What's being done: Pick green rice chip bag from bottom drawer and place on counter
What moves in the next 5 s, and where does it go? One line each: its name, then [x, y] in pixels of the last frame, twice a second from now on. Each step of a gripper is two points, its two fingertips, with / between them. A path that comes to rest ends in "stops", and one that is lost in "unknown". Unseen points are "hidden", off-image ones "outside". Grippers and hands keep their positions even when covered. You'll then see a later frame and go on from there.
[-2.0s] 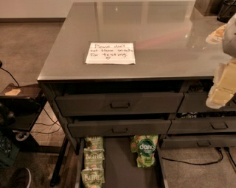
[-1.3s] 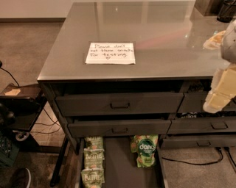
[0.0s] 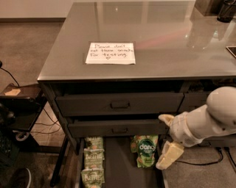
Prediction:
robot gripper: [159, 117]/[158, 167] [159, 119]/[158, 168] [155, 125]/[153, 170] [150, 130]/[148, 172] [149, 133]/[146, 173] [152, 139]/[146, 176] [151, 143]/[144, 178] [146, 144]/[142, 178] [146, 144]/[143, 178] [145, 143]/[144, 177] [144, 141]/[145, 174]

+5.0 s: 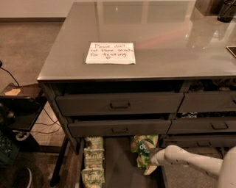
green rice chip bag: [147, 151] [147, 151] [147, 151] [147, 151] [147, 151] [146, 151] [145, 152] [145, 152] [144, 152] [142, 153] [139, 156]
robot gripper: [144, 141]/[145, 174] [144, 140]/[146, 172] [145, 140]/[148, 170] [147, 139]/[148, 168] [148, 138]/[147, 166] [145, 140]/[146, 165] [142, 141]/[144, 164] [141, 142]/[143, 163] [139, 144]/[141, 161] [137, 147]/[139, 157] [136, 153]/[136, 156]

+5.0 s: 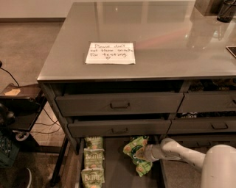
green rice chip bag: [139, 156] [133, 158] [131, 159] [131, 159] [131, 159] [131, 159] [131, 159] [131, 159] [131, 159] [130, 159] [128, 160]
robot gripper: [136, 153]/[136, 156] [135, 156]/[136, 159] [135, 157]/[136, 160] [136, 156]/[136, 162] [137, 152]/[136, 167] [142, 147]/[137, 172] [143, 147]/[138, 172] [143, 147]/[138, 172] [143, 149]/[138, 173] [140, 153]/[137, 173] [136, 157]/[135, 171]

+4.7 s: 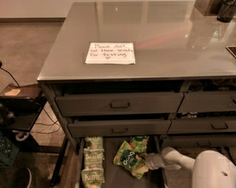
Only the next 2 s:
robot gripper: [138, 155]/[136, 172] [135, 157]/[134, 171] [134, 159]/[133, 169] [133, 159]/[133, 167] [133, 160]/[134, 166]

